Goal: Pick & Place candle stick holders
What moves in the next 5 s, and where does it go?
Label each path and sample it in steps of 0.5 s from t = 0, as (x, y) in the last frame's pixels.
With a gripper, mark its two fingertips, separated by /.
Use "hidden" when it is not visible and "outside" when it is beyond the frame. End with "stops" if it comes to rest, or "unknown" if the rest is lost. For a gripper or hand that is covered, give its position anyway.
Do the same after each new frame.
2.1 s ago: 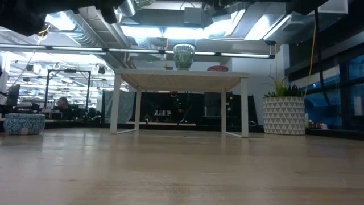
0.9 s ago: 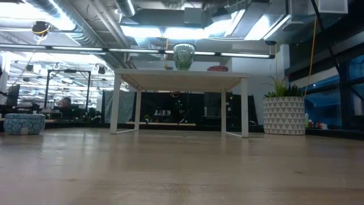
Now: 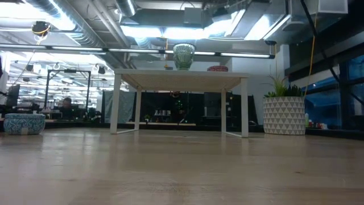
clear ribbed glass candle holder: hidden hidden (155, 59) (154, 59) (154, 58) (156, 64) (158, 70) (165, 60) (175, 38) (185, 17) (187, 32)
robot's left gripper: outside outside (147, 41)/(145, 40) (149, 46)/(147, 45) (149, 44)/(147, 43) (158, 49)/(156, 48) (161, 40)/(158, 39) (165, 13)/(159, 9) (154, 2)/outside (145, 16)/(143, 13) (141, 22)/(140, 19)
robot's right gripper: outside outside (190, 3)/(183, 8) (177, 38)/(165, 42) (171, 45)/(162, 44) (168, 42)/(161, 41) (165, 49)/(164, 49) (175, 57)/(173, 56) (191, 15)/(190, 16) (187, 2)/(186, 3) (186, 22)/(186, 22)

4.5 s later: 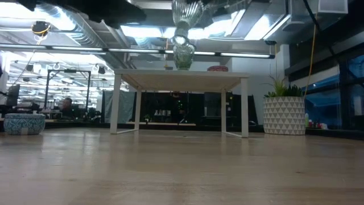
clear ribbed glass candle holder: (185, 17) (187, 32) (189, 47) (185, 47) (184, 50) stops
robot's left gripper: (145, 16)/(143, 13) (141, 22)/(140, 19) stops
robot's right gripper: (187, 2)/(186, 3) (186, 22)/(186, 22) (188, 35)/(188, 35) (186, 31)/(185, 31) (184, 36)/(184, 35) stops

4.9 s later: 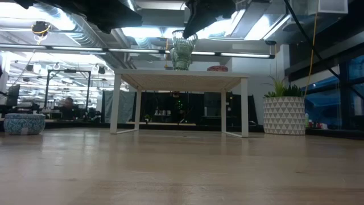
robot's left gripper: (142, 23)/(141, 20) (142, 23)/(141, 20) (142, 23)/(141, 20) (142, 23)/(141, 20) (142, 23)/(141, 20) (142, 23)/(141, 20) (141, 23)/(141, 20) (137, 34)/(137, 30) (105, 56)/(104, 46) (72, 93)/(73, 89) (33, 93)/(32, 94)
robot's right gripper: (184, 36)/(184, 36) (185, 36)/(183, 35) (186, 37)/(184, 36) (191, 29)/(189, 28) (201, 10)/(199, 11) outside outside outside (261, 9)/(261, 9) (256, 17)/(252, 22) (250, 23)/(234, 38)

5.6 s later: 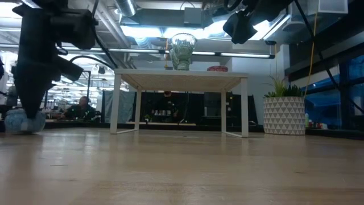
blue patterned round tin: (25, 121) (5, 123) hidden hidden (0, 121) (0, 116) (5, 119) (14, 124) stops
robot's left gripper: (31, 115)/(32, 118) (22, 121)/(22, 127) (8, 130)/(7, 135) (22, 94)/(21, 95) outside outside outside outside (0, 101)/(0, 101) (4, 106)/(4, 106) (7, 116)/(7, 117)
robot's right gripper: (251, 22)/(233, 40) (249, 20)/(232, 39) (249, 20)/(232, 39) (251, 22)/(233, 40) (262, 33)/(240, 47) (259, 30)/(238, 45) (256, 28)/(235, 43) (253, 27)/(233, 42) stops

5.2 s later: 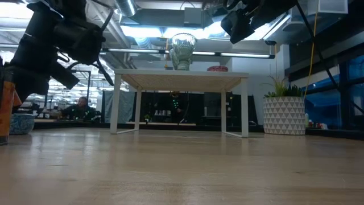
clear ribbed glass candle holder: (183, 52) (188, 52) (197, 52) (197, 52) (197, 52) (197, 52) (197, 53) stops
green glass candle holder: (179, 60) (183, 59) (188, 59) stops
blue patterned round tin: (14, 124) (47, 125) (60, 126) stops
white metal shelf riser: (181, 102) (186, 102) (193, 102) stops
red patterned round tin: (218, 69) (222, 70) (226, 71) stops
robot's left gripper: (8, 116)/(8, 116) (45, 116)/(45, 116) (83, 92)/(83, 92) (87, 88)/(87, 88) (97, 87)/(97, 87) (120, 82)/(120, 82) (127, 84)/(127, 84) (128, 86)/(128, 86) (127, 86)/(127, 86) (114, 71)/(114, 71) (75, 78)/(73, 75)
robot's right gripper: (251, 26)/(232, 40) (250, 25)/(231, 40) (250, 25)/(231, 40) (266, 25)/(247, 37) (286, 22)/(276, 30) (268, 44)/(268, 44) (268, 40)/(268, 40) (266, 45)/(266, 45) (264, 46)/(264, 46) stops

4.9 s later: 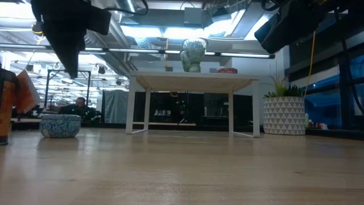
blue patterned round tin: (60, 126) (60, 126) (60, 126) (61, 126) (59, 126) (78, 113) (120, 81) (153, 51) (162, 31) (161, 17) (158, 13)
robot's left gripper: (76, 78)/(74, 76) (71, 84)/(72, 80) (68, 105)/(69, 108) (67, 119)/(62, 125) (64, 131)/(54, 137) (78, 124)/(66, 124) (133, 91)/(126, 83) (166, 64)/(162, 42) (171, 52)/(164, 21) (177, 37)/outside (179, 41)/outside
robot's right gripper: (263, 44)/(262, 44) (263, 44)/(263, 45) (263, 45)/(263, 45) (264, 44)/(264, 45) (264, 44)/(264, 44) (257, 34)/(257, 35) (248, 4)/(234, 14) (210, 14)/(193, 9) (179, 27)/(163, 15) (173, 21)/(162, 11) (180, 12)/(170, 7)

